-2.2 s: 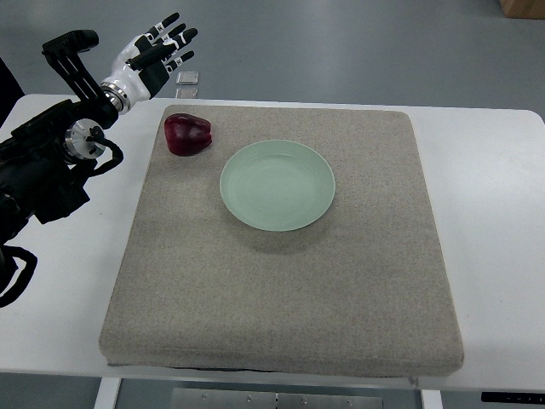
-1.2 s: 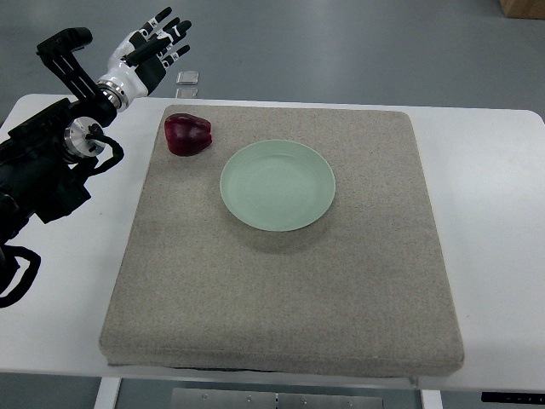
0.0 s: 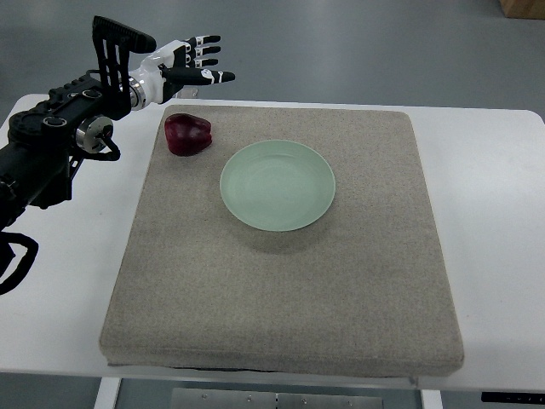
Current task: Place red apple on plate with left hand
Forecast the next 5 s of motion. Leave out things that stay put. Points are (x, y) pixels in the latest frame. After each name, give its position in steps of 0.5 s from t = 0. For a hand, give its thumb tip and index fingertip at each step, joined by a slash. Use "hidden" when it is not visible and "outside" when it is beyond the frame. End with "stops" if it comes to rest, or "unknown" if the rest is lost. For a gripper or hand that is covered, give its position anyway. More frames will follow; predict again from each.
red apple: (187, 134) (187, 134) (187, 134) (187, 134) (187, 134) (187, 134) (186, 133) (168, 139) (170, 136) stops
black and white robot hand: (234, 77)/(220, 38) (233, 108)/(229, 60) (227, 122)/(231, 73) (220, 136)/(234, 86) (210, 146)/(227, 100) (202, 154)/(219, 113) (203, 150)/(216, 121) (201, 136)/(212, 113) (197, 144)/(212, 93) (181, 153)/(197, 99) (180, 151)/(195, 101)

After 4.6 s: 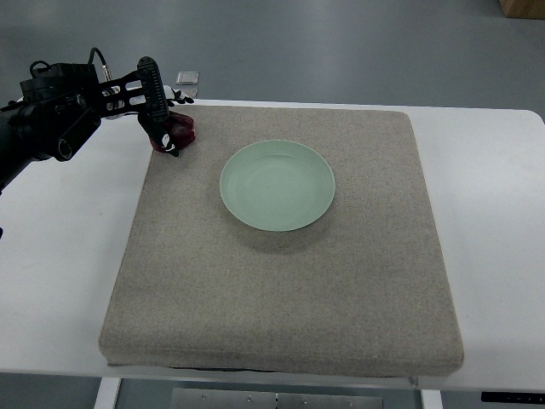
red apple: (172, 133) (172, 132) (175, 130) (177, 127) (202, 126) (254, 129) (275, 152) (274, 160) (256, 160) stops
black and white robot hand: (178, 155)/(193, 101) (181, 150)/(196, 101) (186, 146)/(199, 107) (191, 141)/(201, 113) (216, 140)/(226, 116) (264, 145)/(280, 119) (285, 170)/(302, 145) (285, 179)/(303, 154) (277, 186)/(311, 134) (274, 142)/(297, 83) (247, 82)/(249, 48)

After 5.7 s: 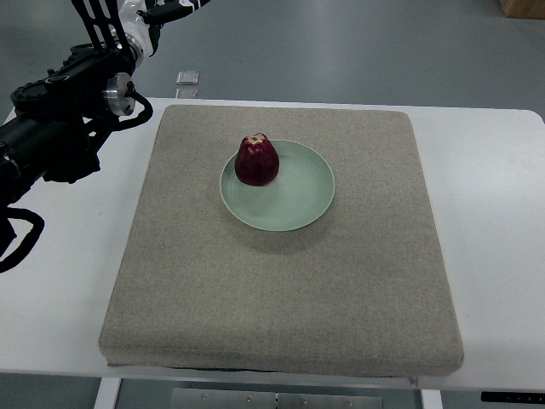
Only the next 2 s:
black and white robot hand: (209, 0)/(183, 0) (197, 0)/(172, 0) (195, 5)/(171, 0) (202, 8)/(178, 0) (204, 9)/(181, 0)

